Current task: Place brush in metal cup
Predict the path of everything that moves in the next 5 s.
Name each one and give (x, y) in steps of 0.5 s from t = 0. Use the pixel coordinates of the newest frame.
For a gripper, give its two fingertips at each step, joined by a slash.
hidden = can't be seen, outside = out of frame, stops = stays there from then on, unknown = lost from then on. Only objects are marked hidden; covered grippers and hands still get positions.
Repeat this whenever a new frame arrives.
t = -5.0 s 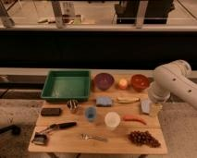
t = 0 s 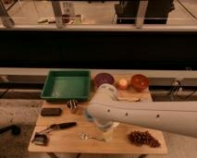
robot's right gripper: (110, 141)/(98, 118) (104, 145)/(92, 121) (97, 147)/(87, 125) (92, 141)/(86, 127) (89, 140)/(84, 128) (88, 140)/(83, 127) (87, 138)/(82, 126) (85, 133)/(82, 127) (85, 136)/(82, 126) (86, 139)/(80, 121) (85, 139)/(79, 123)

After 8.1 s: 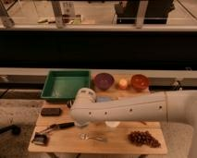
robot's right gripper: (81, 134)/(77, 119) (88, 134)/(81, 110) (78, 139)/(70, 116) (67, 142)/(57, 121) (67, 134)/(59, 113) (68, 134)/(61, 114) (68, 134)/(61, 114) (75, 132)/(68, 112) (73, 135)/(65, 115) (70, 136)/(62, 119) (71, 134)/(64, 117)

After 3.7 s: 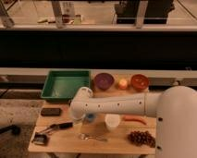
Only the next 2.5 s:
robot's right gripper: (75, 133)/(68, 113) (71, 137)/(63, 117) (70, 136)/(63, 119) (71, 134)/(64, 118) (71, 133)/(65, 118) (69, 128)/(67, 123)

